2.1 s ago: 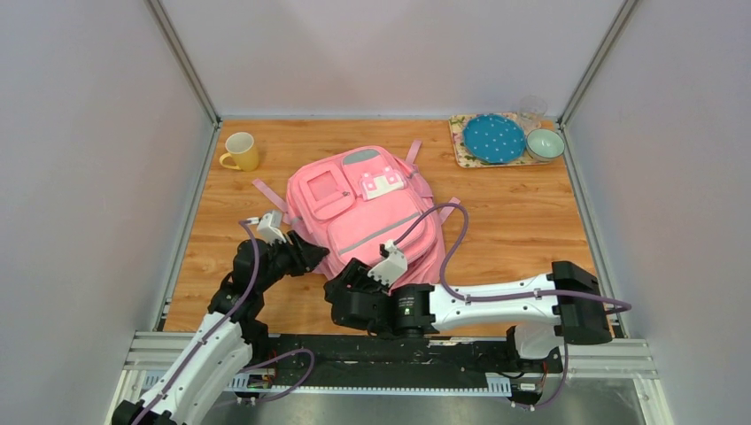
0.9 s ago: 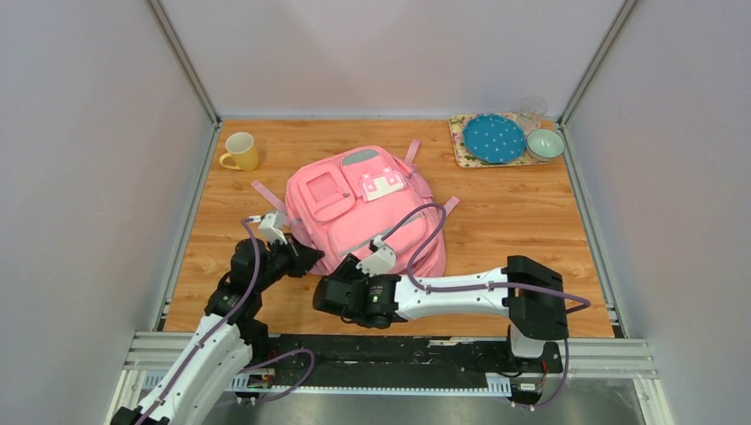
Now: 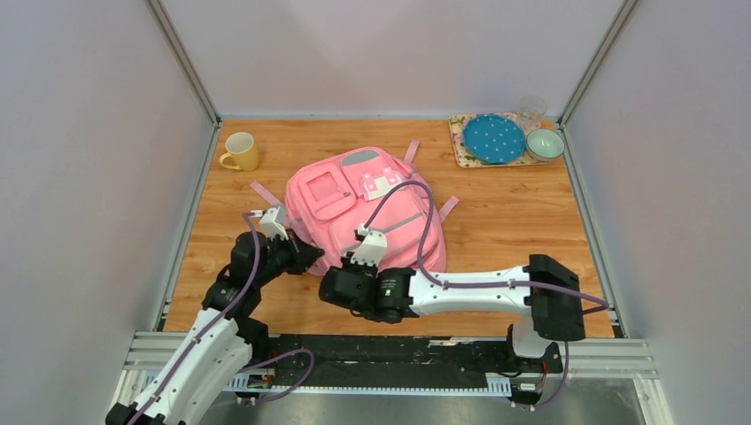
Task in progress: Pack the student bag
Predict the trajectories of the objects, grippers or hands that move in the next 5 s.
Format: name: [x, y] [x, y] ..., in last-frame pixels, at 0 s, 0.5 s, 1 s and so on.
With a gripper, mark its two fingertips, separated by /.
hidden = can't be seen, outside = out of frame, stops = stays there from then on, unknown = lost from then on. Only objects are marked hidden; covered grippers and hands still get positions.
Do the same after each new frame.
robot's left gripper: [321, 250]/[321, 250] [317, 255]/[317, 255] [320, 260]/[333, 257] [334, 272]/[348, 267] [335, 255]/[351, 249] [339, 247]/[339, 247] [322, 237]/[322, 237] [303, 238]/[322, 232] [320, 280]/[335, 271] [333, 272]/[344, 265] [335, 262]/[335, 262]
robot's right gripper: [341, 277]/[341, 277] [387, 279]/[387, 279] [389, 286]/[389, 286] [387, 287]/[387, 287] [387, 287]/[387, 287] [388, 289]/[388, 289] [393, 287]/[393, 287] stops

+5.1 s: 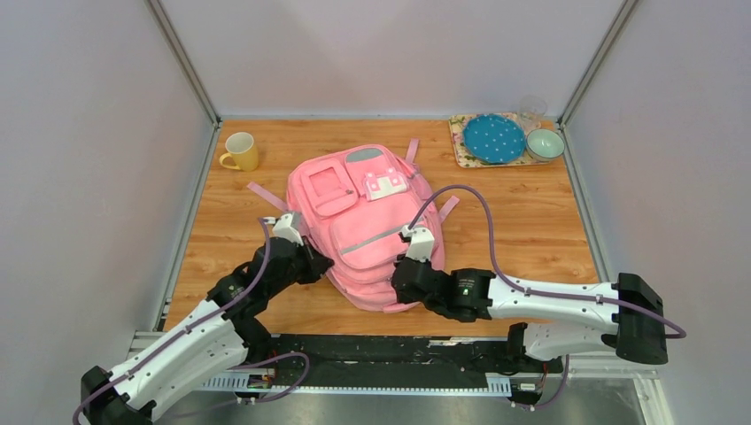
pink backpack: [365, 224] [356, 230] [358, 231] [358, 231] [358, 231] [358, 231] [358, 231] [356, 234] [348, 241] [342, 247] [339, 251]
robot's left gripper: [330, 259]/[330, 259] [300, 252]/[300, 252] [286, 245]/[308, 245] [299, 244]/[318, 257] [315, 241]/[336, 257] [361, 266]/[374, 296] [361, 259]/[374, 284] [366, 271]/[366, 271] [342, 285]/[342, 285] [345, 296]/[345, 296] [338, 298]/[338, 298]
robot's right gripper: [395, 282]/[395, 282] [403, 279]/[403, 279] [411, 278]/[411, 278] [408, 280]/[408, 280] [405, 281]/[405, 281] [406, 279]/[406, 279] stops

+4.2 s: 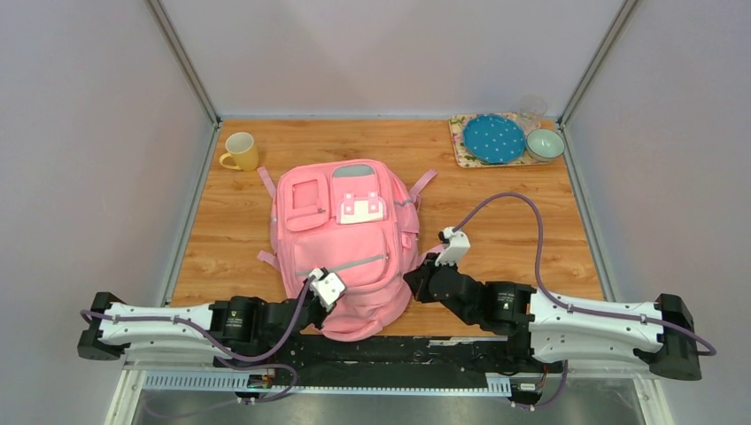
pink backpack: [344, 245] [340, 249] [337, 253] [336, 255] [336, 255] [336, 255] [336, 255] [335, 255] [334, 255] [331, 254] [326, 253]
robot's left gripper: [342, 291]/[342, 291] [344, 297]/[344, 297] [336, 299]/[336, 299] stops
robot's right gripper: [408, 274]/[408, 274] [410, 271]/[410, 271] [399, 281]/[399, 281] [396, 291]/[400, 289] [398, 295]/[415, 284] [397, 295]/[409, 281] [392, 294]/[401, 280] [388, 296]/[391, 289] [392, 289]/[392, 289] [396, 257]/[396, 257] [389, 238]/[389, 238]

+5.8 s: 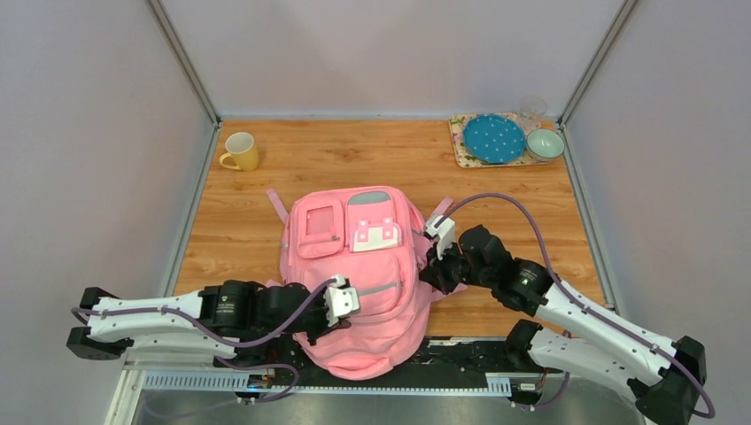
pink backpack: [356, 278] [348, 278] [345, 282] [348, 285] [354, 267] [374, 234] [378, 239] stops
robot's left gripper: [350, 325]/[350, 325] [340, 321]/[340, 321] [338, 329]/[338, 329] [333, 320]/[333, 320] [339, 307]/[339, 307] [361, 258]/[361, 259] [354, 279]/[365, 292] [343, 267]/[358, 279] [337, 265]/[354, 276] [333, 273]/[351, 281] [334, 274]/[352, 281]
robot's right gripper: [420, 273]/[420, 273] [408, 262]/[408, 262] [410, 282]/[410, 281] [416, 275]/[416, 275] [416, 261]/[416, 261] [434, 224]/[434, 224] [446, 221]/[457, 221] [445, 225]/[456, 230] [433, 213]/[440, 222] [438, 218]/[443, 228] [431, 219]/[436, 229]

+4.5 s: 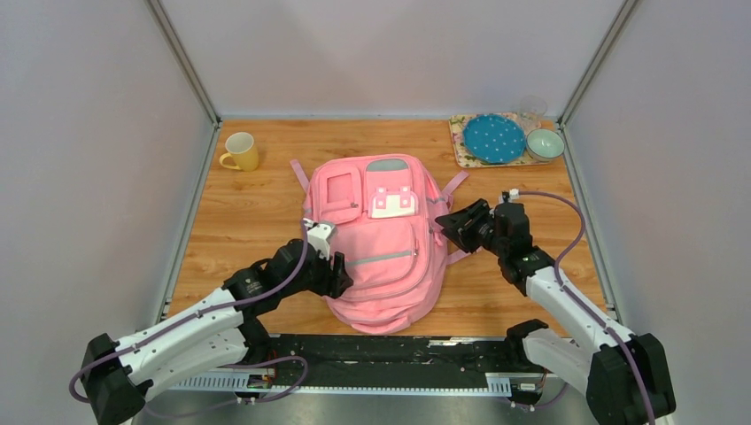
robot's left gripper: [333, 273]/[351, 281] [334, 274]/[352, 281] [334, 274]/[352, 281] [334, 275]/[352, 281] [334, 275]/[352, 281] [337, 277]/[346, 281] [334, 266]/[356, 277] [381, 256]/[405, 274] [398, 252]/[423, 271] [410, 265]/[410, 265] [398, 276]/[398, 276]
robot's right gripper: [437, 218]/[443, 228] [431, 219]/[435, 228] [433, 217]/[436, 224] [429, 218]/[431, 222] [428, 221]/[429, 222] [435, 216]/[435, 217] [435, 213]/[436, 214] [437, 213]/[437, 213] [440, 214]/[441, 215] [440, 217]/[440, 218] [434, 218]/[434, 219]

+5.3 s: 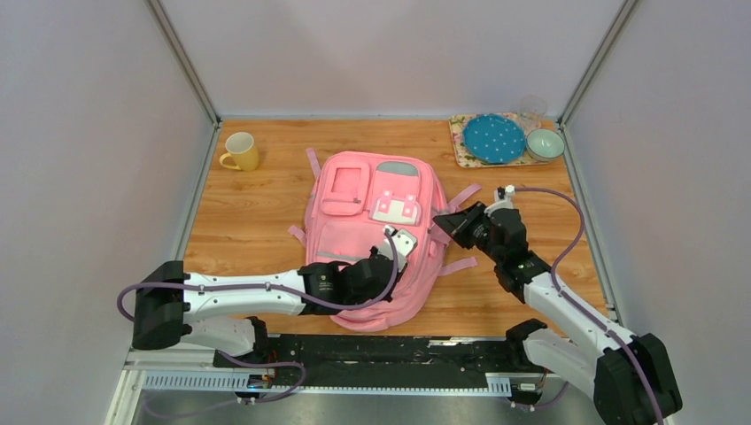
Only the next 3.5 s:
robot's left gripper: [399, 274]/[399, 274] [409, 273]/[409, 273] [358, 260]/[382, 279] [295, 245]/[324, 254] [284, 255]/[311, 254] [318, 272]/[339, 270] [289, 248]/[316, 246] [271, 243]/[301, 241]
robot's right gripper: [437, 217]/[437, 217] [441, 222]/[442, 222] [444, 208]/[466, 220] [438, 239]/[461, 251] [430, 245]/[456, 257] [425, 260]/[453, 272] [458, 214]/[490, 225] [479, 206]/[513, 218]

